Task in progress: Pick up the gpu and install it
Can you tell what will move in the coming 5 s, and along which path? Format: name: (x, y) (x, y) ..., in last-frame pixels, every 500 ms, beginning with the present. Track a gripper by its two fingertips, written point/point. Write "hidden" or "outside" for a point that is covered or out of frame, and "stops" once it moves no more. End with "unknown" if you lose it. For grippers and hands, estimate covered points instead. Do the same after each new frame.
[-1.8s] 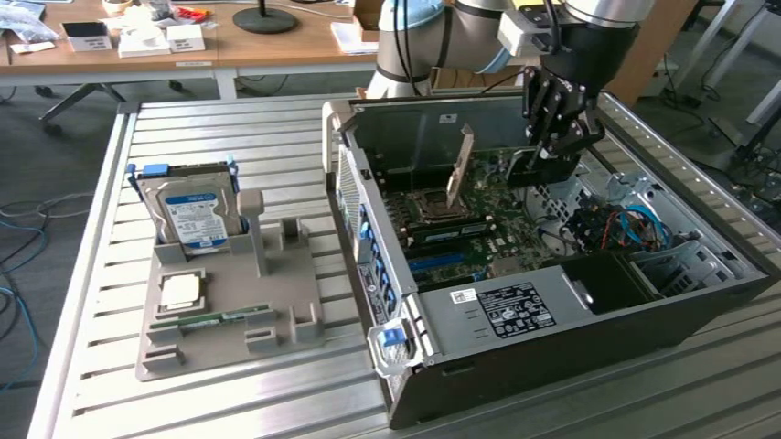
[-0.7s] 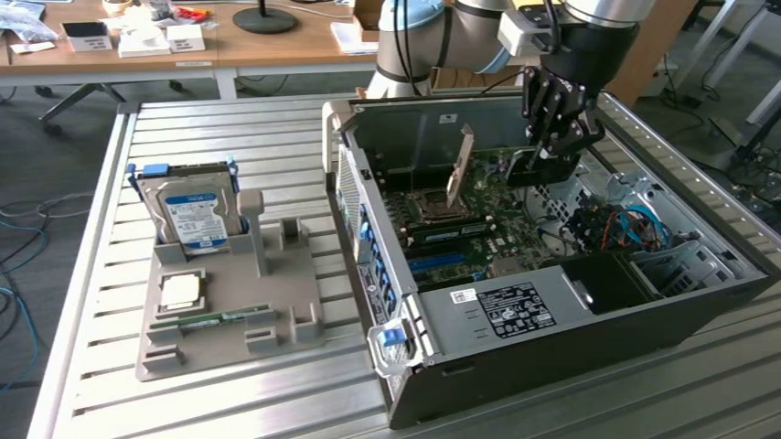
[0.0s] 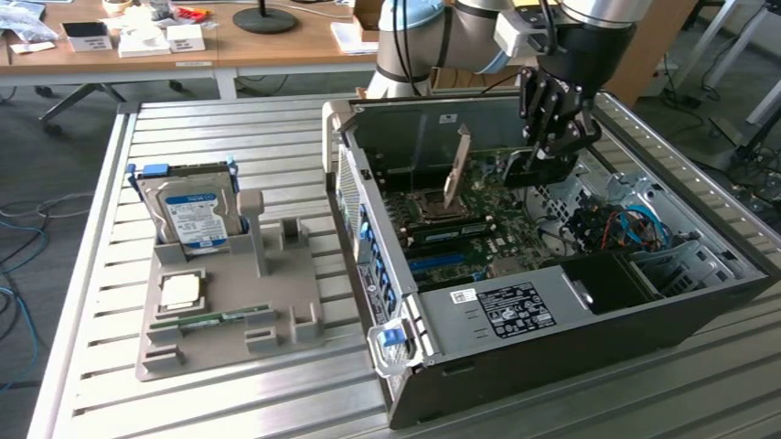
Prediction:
graphics card with metal bracket: (508, 169) (503, 170) (500, 171) (499, 171) (499, 172) (498, 172) stops

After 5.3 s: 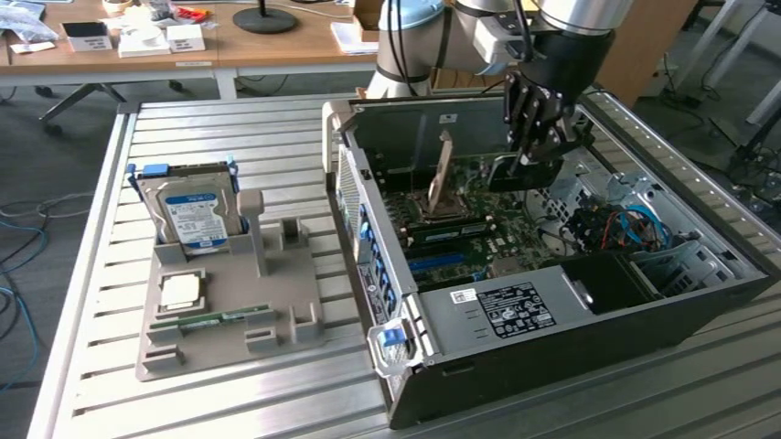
graphics card with metal bracket: (493, 176) (492, 178) (491, 181) (490, 184) (488, 185) (486, 186) stops
gripper: (512, 164)/(517, 174) (510, 169)/(515, 178) (510, 169)/(515, 179) (509, 172)/(514, 182) (508, 174)/(513, 184) (506, 175)/(511, 184) stops

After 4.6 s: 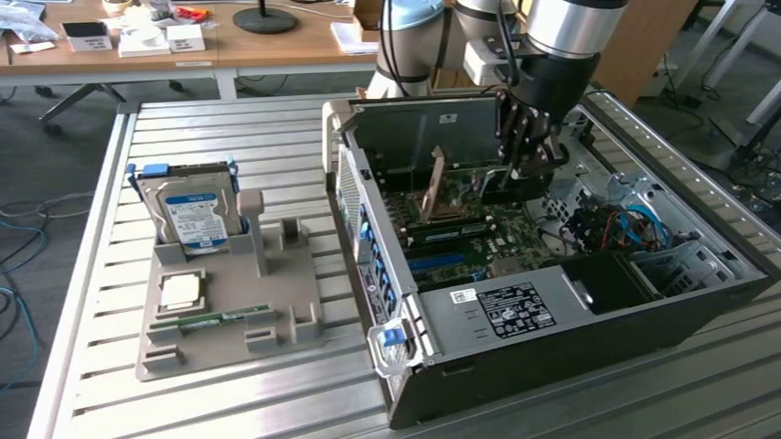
graphics card with metal bracket: (483, 189) (483, 190) (482, 191) (482, 192) (481, 192) (480, 192) (479, 193) (475, 195) (471, 199) stops
gripper: (503, 178)/(508, 188) (503, 179)/(508, 188) (503, 180)/(508, 189) (502, 181)/(507, 191) (502, 181)/(507, 191) (502, 181)/(507, 191) (498, 182)/(503, 192) (492, 184)/(497, 193) (490, 188)/(495, 197) stops

